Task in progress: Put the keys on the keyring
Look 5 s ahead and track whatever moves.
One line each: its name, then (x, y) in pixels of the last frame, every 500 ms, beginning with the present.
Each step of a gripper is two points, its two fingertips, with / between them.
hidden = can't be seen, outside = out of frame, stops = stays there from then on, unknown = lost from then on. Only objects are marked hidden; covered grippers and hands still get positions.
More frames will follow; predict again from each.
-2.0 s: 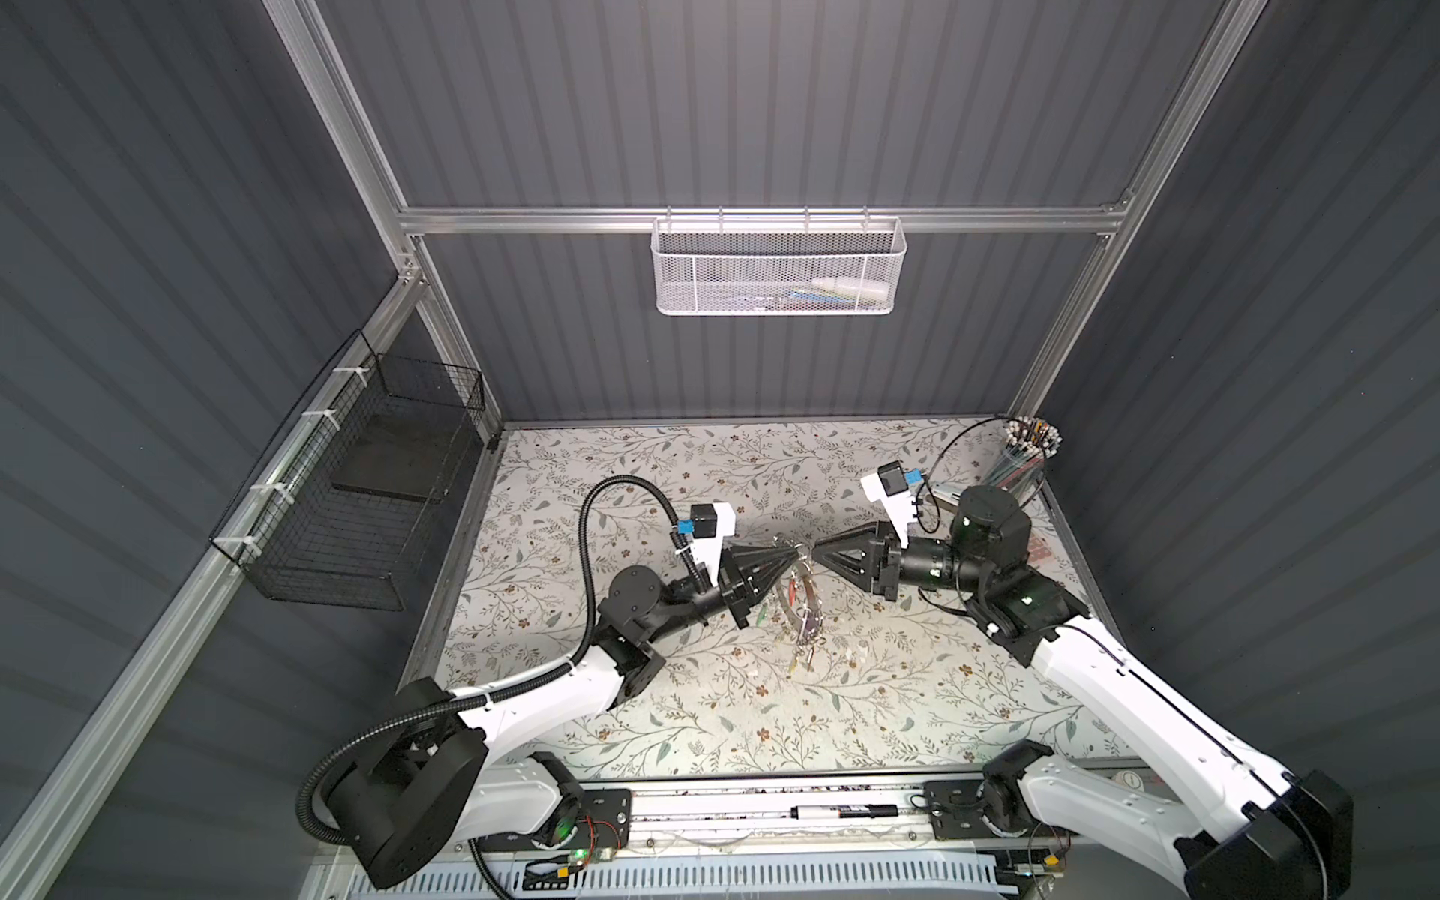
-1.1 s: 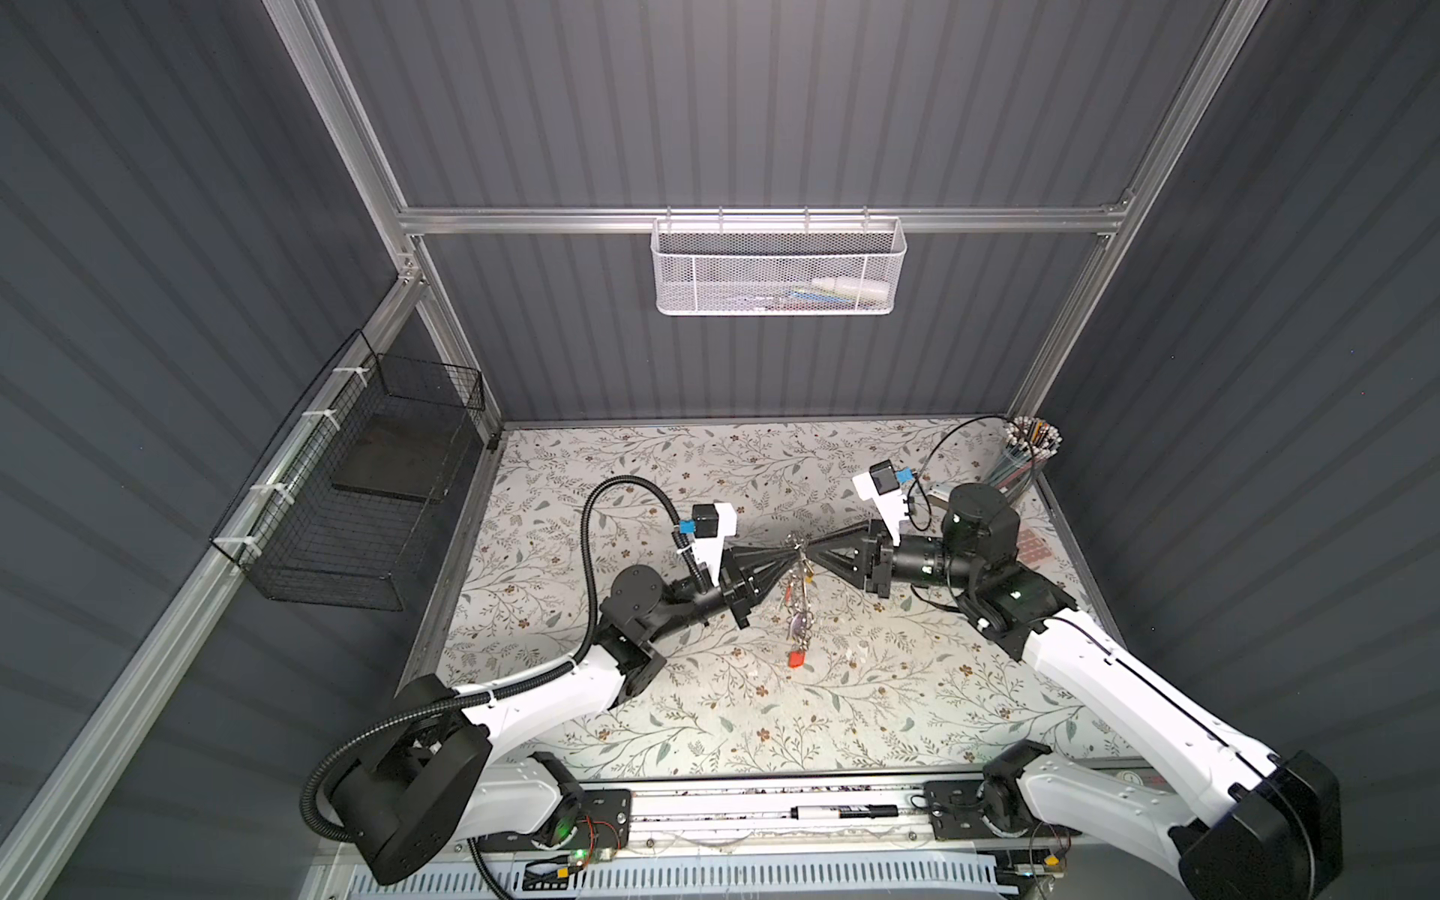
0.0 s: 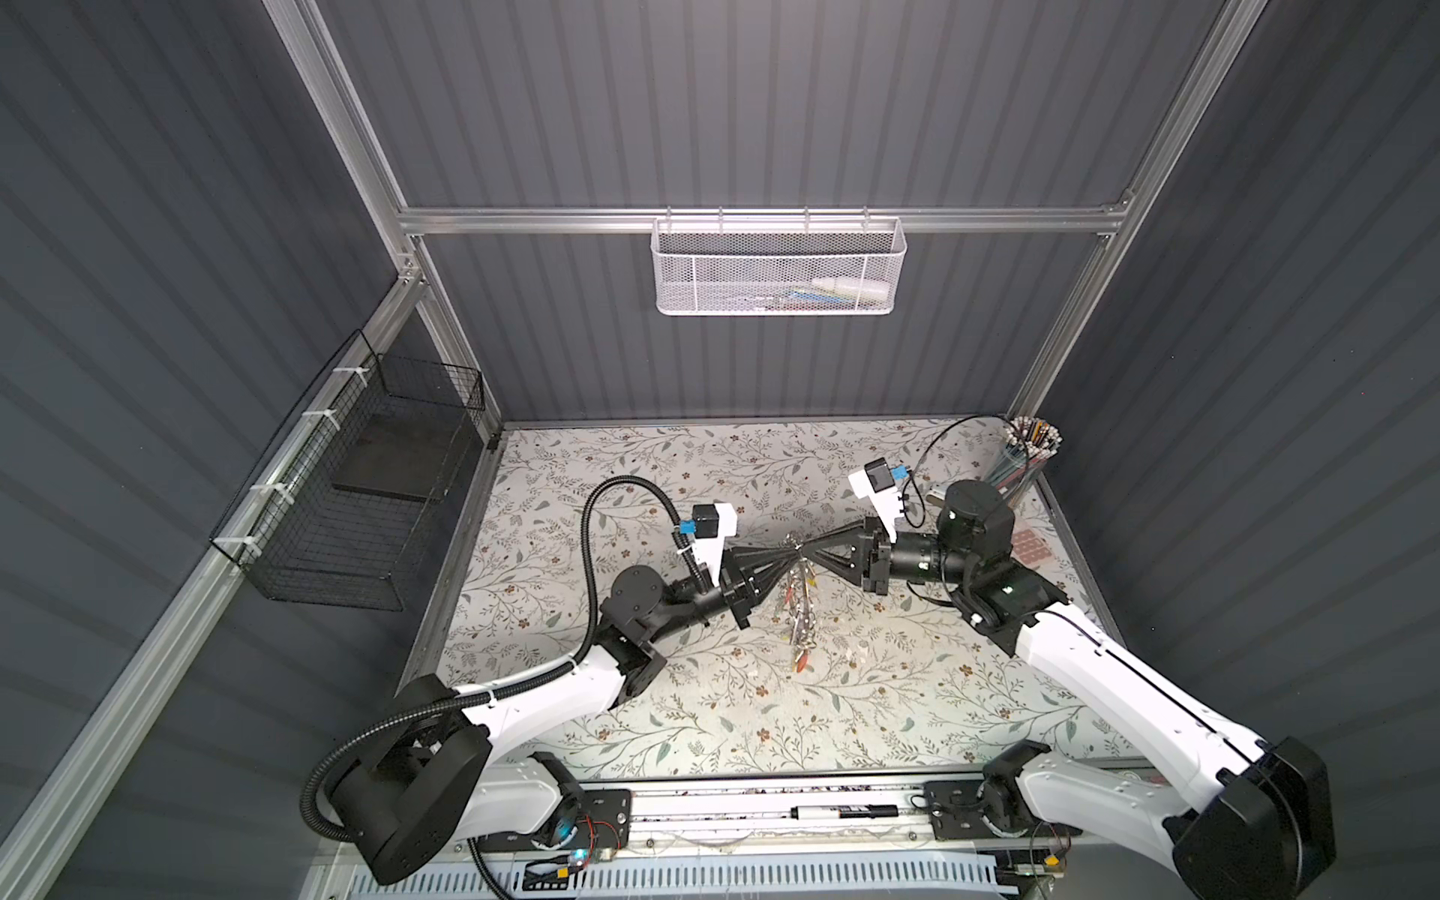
robot's left gripper: (797, 553)/(797, 553) (795, 551)/(795, 551) (773, 537)/(785, 552) (777, 518)/(787, 540) (794, 540)/(798, 558) (804, 554)/(807, 565) stops
robot's right gripper: (803, 550)/(804, 546) (804, 550)/(804, 550) (805, 557)/(805, 557) (812, 552)/(812, 552) (807, 557)/(807, 557) (807, 556)/(807, 555) (809, 553)/(809, 553) (810, 553)/(810, 553) (810, 553)/(810, 551) (835, 548)/(837, 535) (826, 556)/(827, 544)

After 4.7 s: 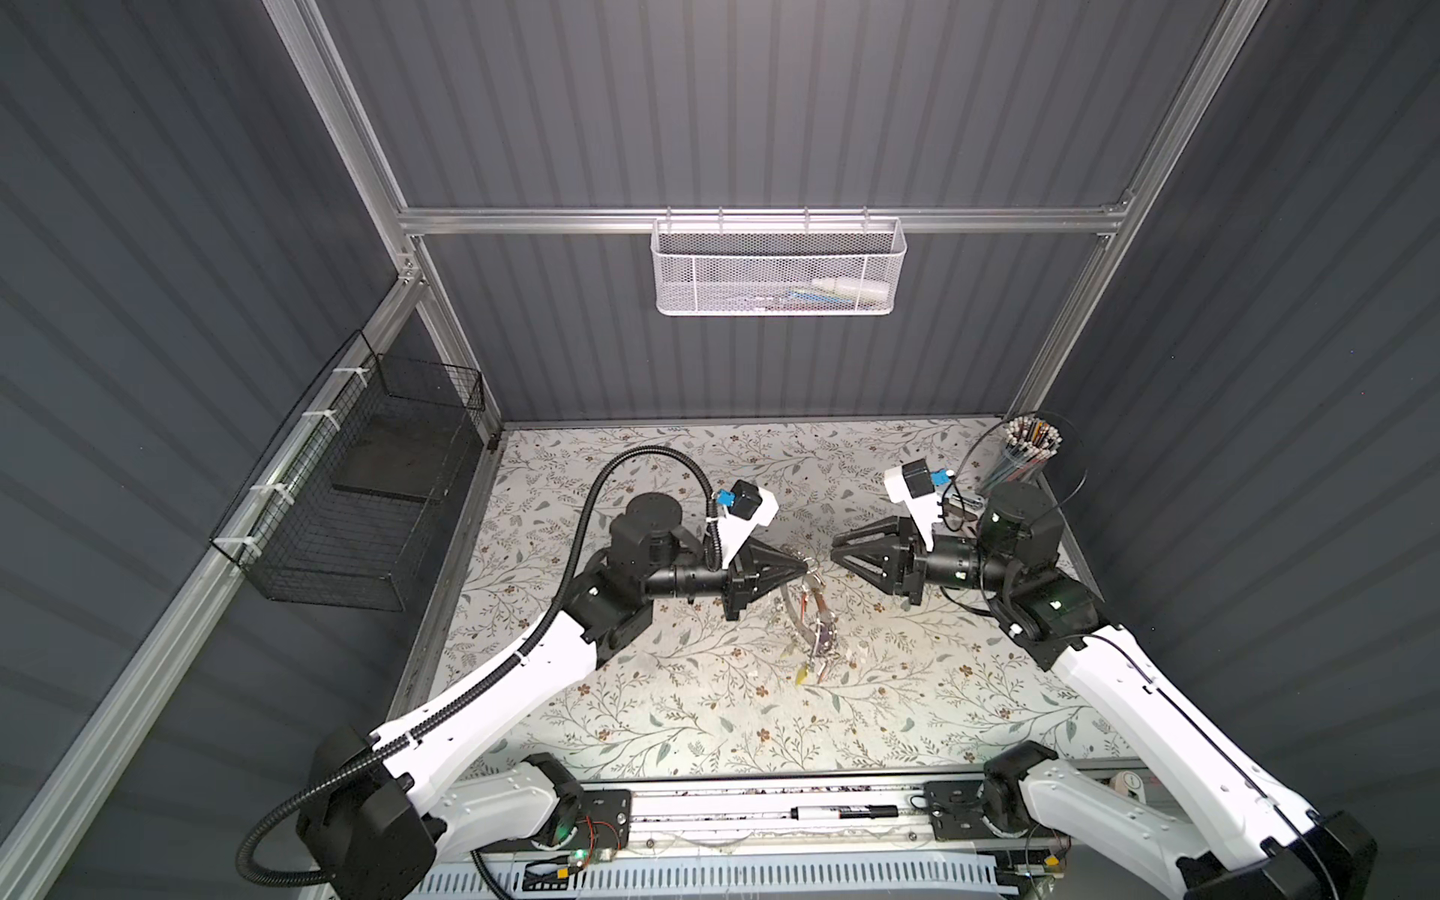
metal keyring with tagged keys: (810, 617) (812, 589) (809, 593) (793, 586) (792, 580) (804, 582) (809, 588) stops
robot's left gripper: (806, 567)/(806, 567) (803, 553)/(803, 553) (805, 544)/(805, 545) stops

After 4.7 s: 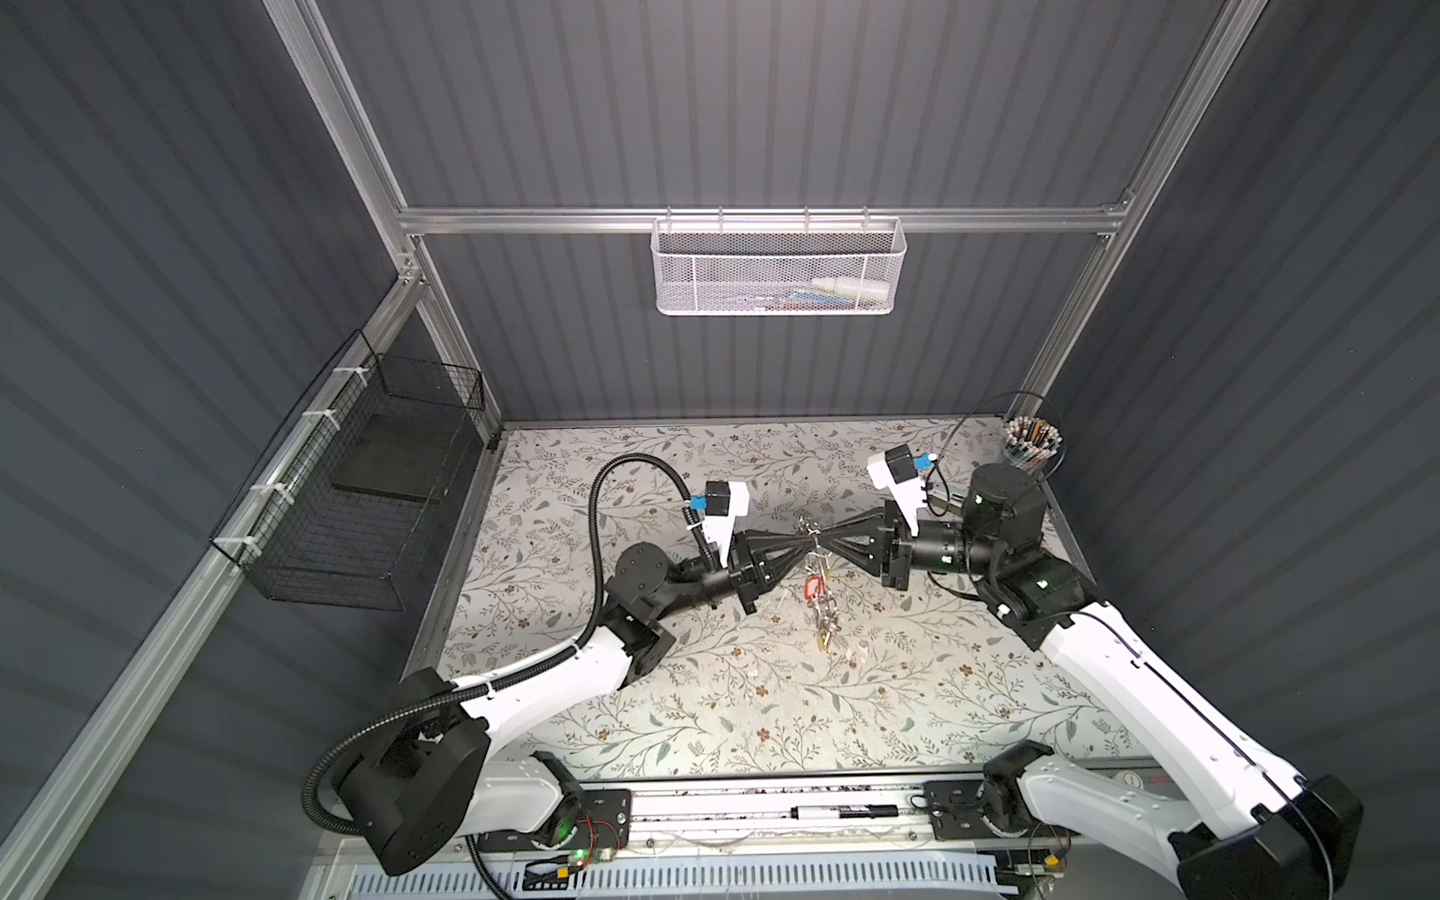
robot's left gripper: (814, 542)/(814, 543) (814, 543)/(815, 543) (785, 534)/(794, 551) (803, 535)/(809, 557) (810, 552)/(812, 562) (810, 558)/(810, 558) (807, 562)/(807, 562) (815, 560)/(816, 561) (814, 543)/(815, 543) stops

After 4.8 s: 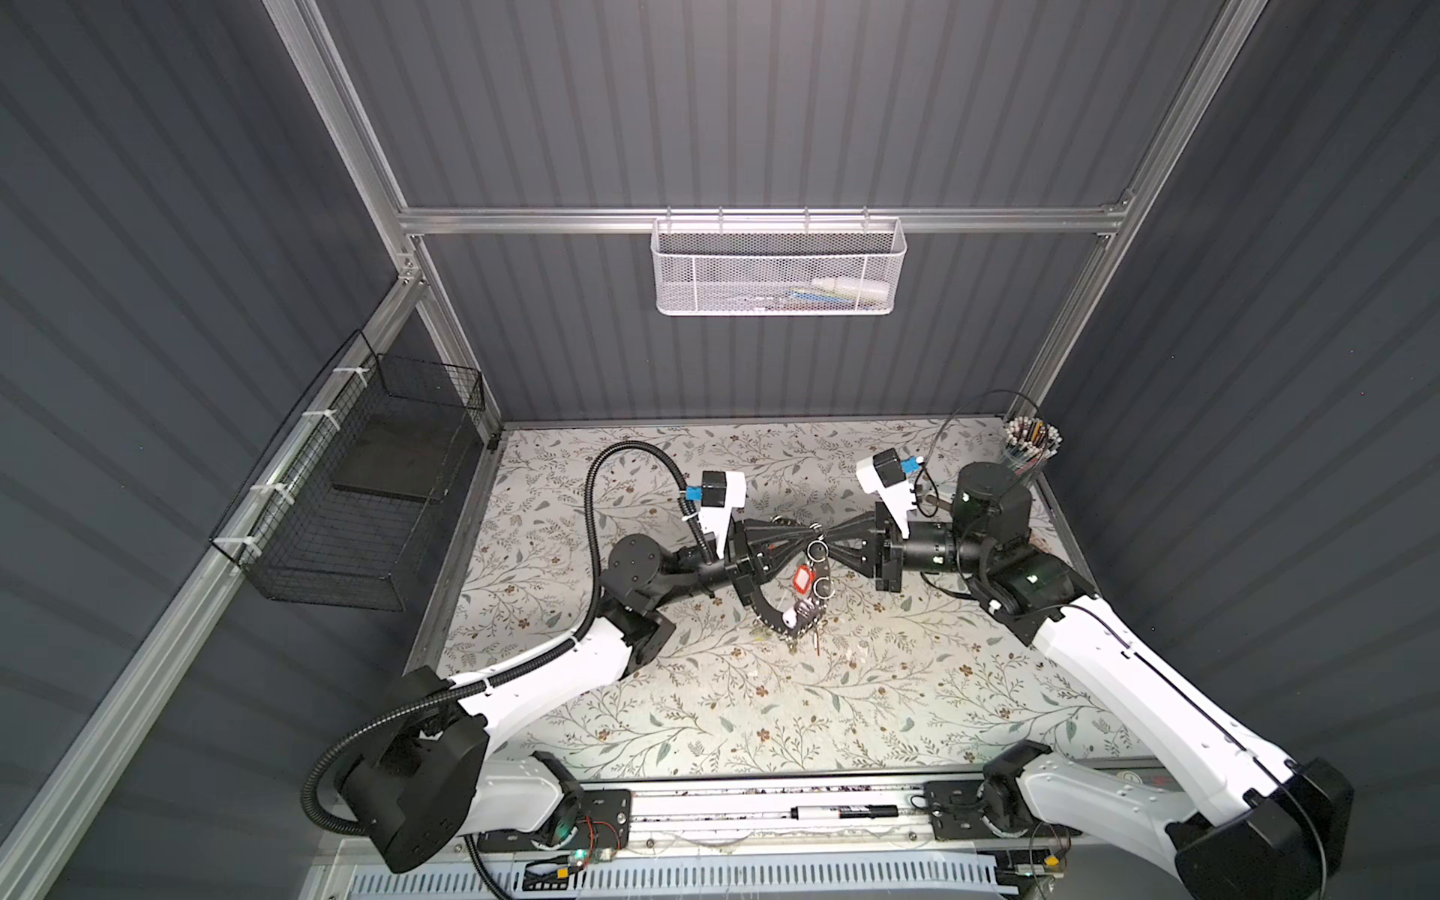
metal keyring with tagged keys: (788, 583) (823, 590) (835, 592) (832, 594) (824, 587) (821, 592) (821, 587) (813, 597) (803, 608) stops
robot's left gripper: (816, 534)/(816, 534) (820, 539)/(820, 539) (827, 546)/(827, 546) (827, 547)/(827, 547) (824, 541)/(824, 541) (824, 540)/(825, 541) (824, 540)/(824, 541) (789, 516)/(796, 535) (804, 539)/(807, 559) (812, 556)/(813, 569) (810, 564)/(811, 571)
robot's right gripper: (810, 544)/(810, 543) (819, 553)/(822, 546) (868, 531)/(878, 525) (842, 540)/(847, 530) (836, 544)/(838, 537) (831, 542)/(833, 538) (831, 541)/(831, 541) (829, 552)/(829, 552) (819, 560)/(819, 560) stops

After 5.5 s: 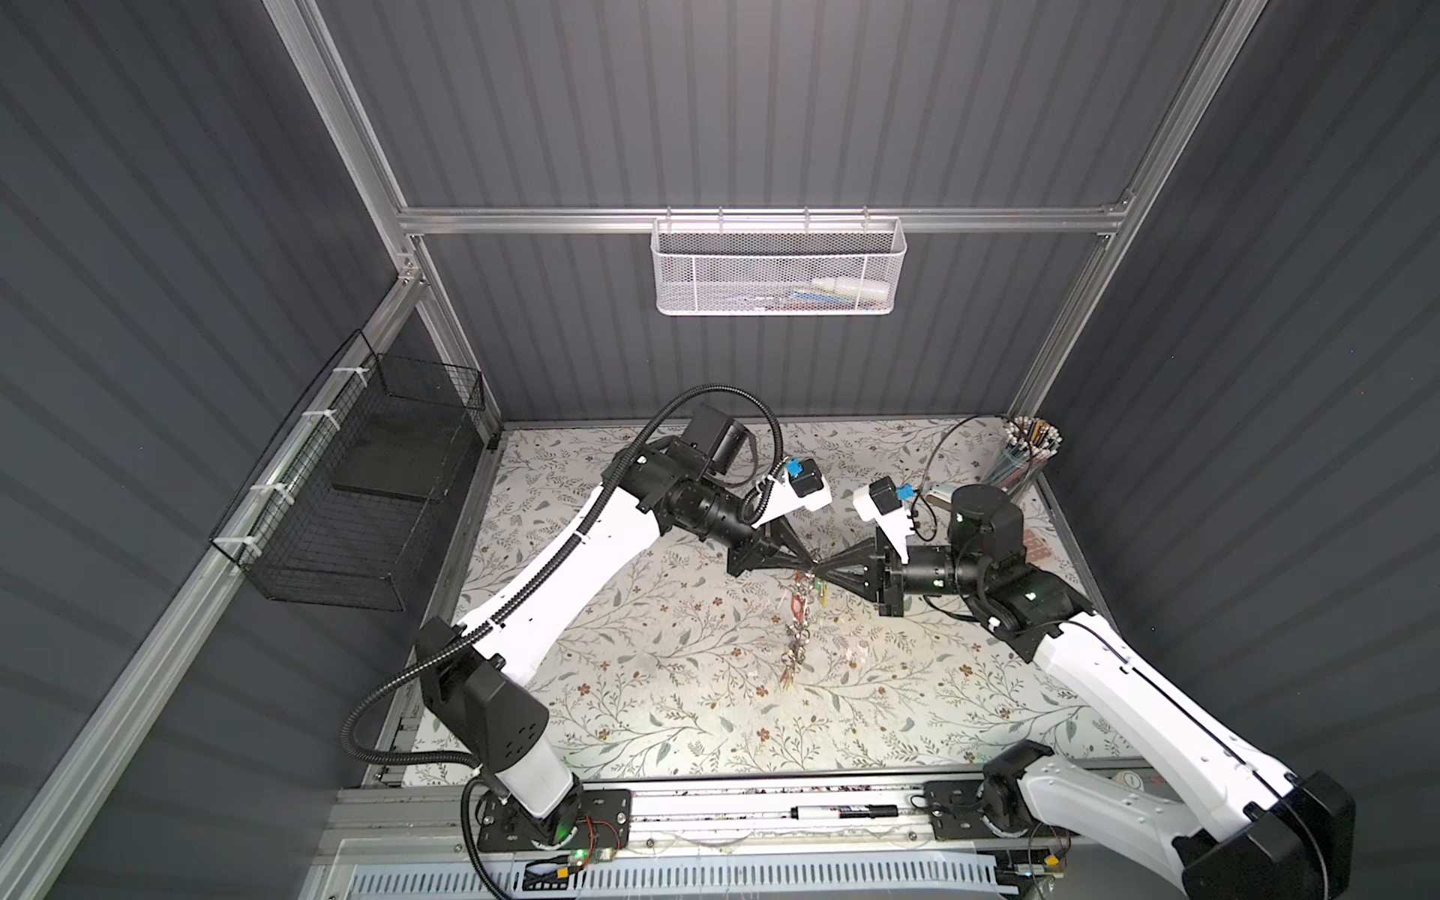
metal keyring with tagged keys: (796, 621) (803, 614) (830, 607) (817, 601) (824, 594) (814, 585) (811, 581) (812, 582) (837, 596) stops
robot's left gripper: (811, 566)/(811, 566) (810, 563)/(810, 564) (820, 565)/(820, 565) (818, 544)/(819, 545) stops
robot's right gripper: (816, 568)/(816, 568) (837, 561)/(840, 547) (834, 565)/(836, 550) (833, 561)/(834, 551) (829, 559)/(830, 548) (828, 550)/(828, 549) (826, 548)/(826, 545) (825, 545)/(827, 537) (846, 535)/(853, 525) (846, 537)/(851, 524) (833, 540)/(836, 530)

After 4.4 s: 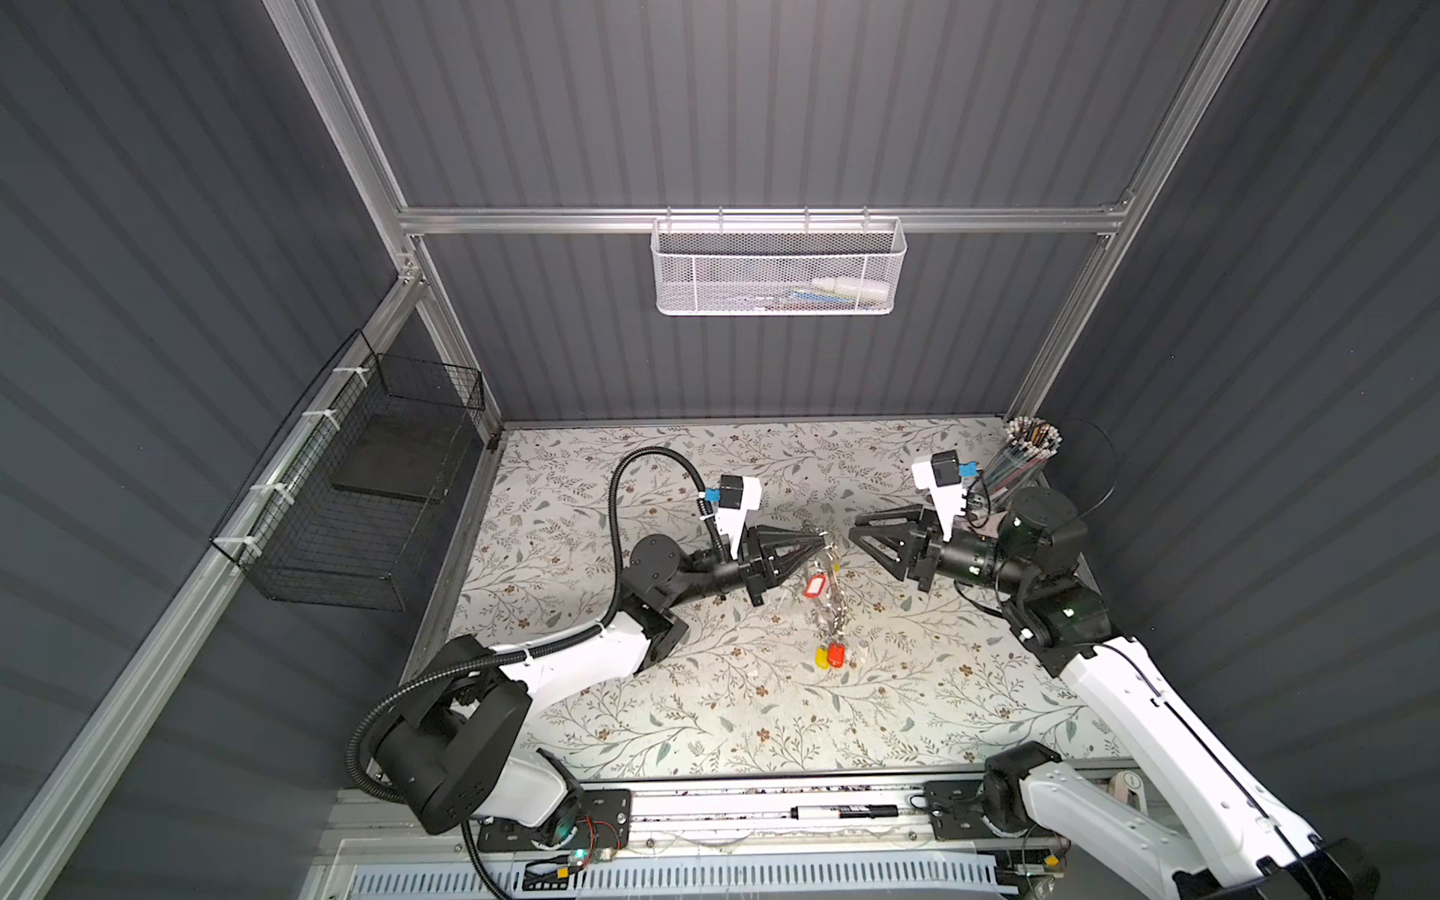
robot's left gripper: (823, 540)/(823, 540) (825, 542)/(825, 543) (826, 543)/(826, 543) (825, 542)/(825, 542) (821, 537)/(822, 538) (821, 537)/(821, 538) (814, 536)/(816, 539) (788, 510)/(796, 533) (806, 533)/(810, 554) (816, 552)/(817, 562) (819, 557)/(819, 558)
robot's right gripper: (850, 533)/(857, 521) (834, 540)/(838, 529) (829, 542)/(831, 536) (829, 543)/(831, 537) (828, 546)/(829, 542) (828, 545)/(828, 544) (827, 548)/(827, 548) (827, 553)/(827, 553) stops

